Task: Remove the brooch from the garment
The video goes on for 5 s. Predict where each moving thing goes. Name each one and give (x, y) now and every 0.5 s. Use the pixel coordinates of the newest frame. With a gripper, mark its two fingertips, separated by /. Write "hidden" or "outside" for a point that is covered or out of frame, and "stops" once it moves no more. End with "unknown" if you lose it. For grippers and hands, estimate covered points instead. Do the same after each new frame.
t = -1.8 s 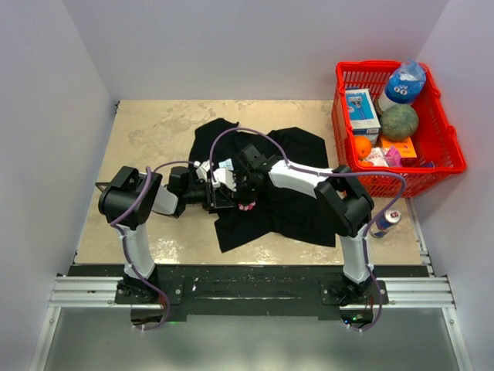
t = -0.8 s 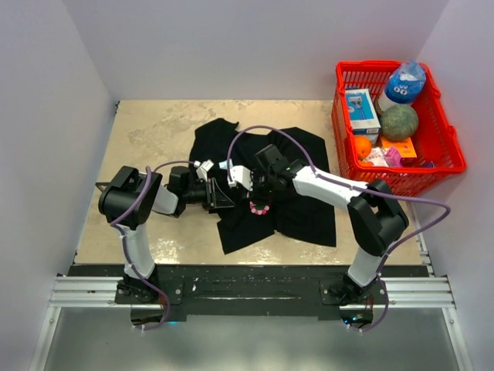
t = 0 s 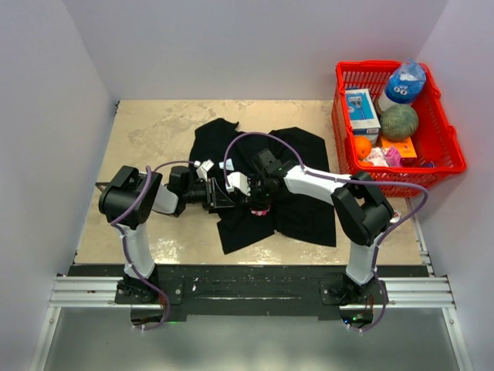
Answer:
pink flower brooch: (260, 206) (261, 206) (261, 204) (263, 201) (264, 200) (265, 200) (265, 200) (265, 200) (265, 200) (264, 198) (260, 182)
robot's left gripper: (232, 205)/(234, 204) (232, 205)/(234, 204) (232, 205)/(234, 204) (232, 205)/(234, 204) (232, 205)/(234, 204) (232, 205)/(234, 204) (232, 205)/(235, 204) (231, 203)/(234, 203) (227, 194)/(231, 196) (221, 189)/(226, 193) (238, 185)/(243, 190)
robot's right gripper: (253, 209)/(253, 201) (253, 206)/(253, 202) (254, 203)/(254, 203) (255, 201)/(255, 201) (258, 196)/(258, 196) (255, 194)/(259, 185) (253, 180)/(258, 171) (264, 195)/(266, 188) (265, 203)/(268, 193) (264, 198)/(265, 195) (263, 181)/(263, 179)

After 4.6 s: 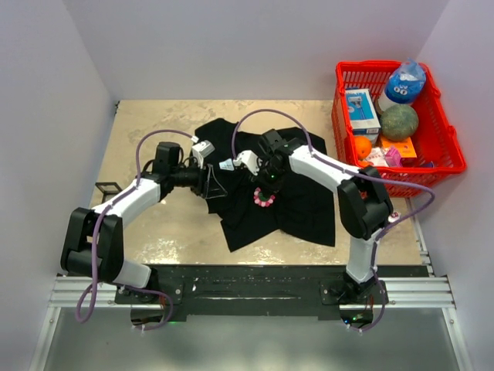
pink flower brooch: (264, 197) (259, 179) (256, 175) (245, 170) (173, 189) (103, 223) (105, 222) (103, 217) (105, 208) (107, 201) (109, 199)
robot's left gripper: (222, 188)/(227, 192) (244, 183)/(249, 188) (253, 178)/(254, 179) (240, 171)/(240, 171) (148, 180)/(149, 180) (97, 221)/(97, 222) (100, 224)/(100, 225) (97, 218)/(98, 218) (100, 208)/(101, 208) (102, 201)/(102, 201) (103, 200)/(104, 201)
robot's right gripper: (266, 195)/(266, 193) (260, 176)/(261, 173) (258, 174)/(259, 172) (266, 157)/(282, 135) (271, 147)/(293, 130) (265, 147)/(287, 131) (256, 138)/(277, 123) (254, 139)/(275, 125) (254, 138)/(275, 124) (255, 138)/(276, 124) (258, 142)/(279, 127)

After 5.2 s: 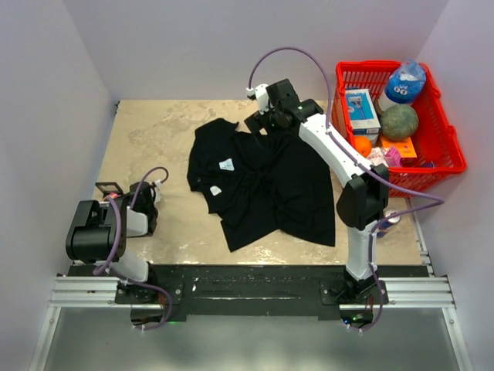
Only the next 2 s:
robot's left gripper: (105, 201)/(105, 202) (105, 202)/(105, 202) (106, 200)/(106, 200) (105, 200)/(108, 206) (104, 201)/(113, 215)

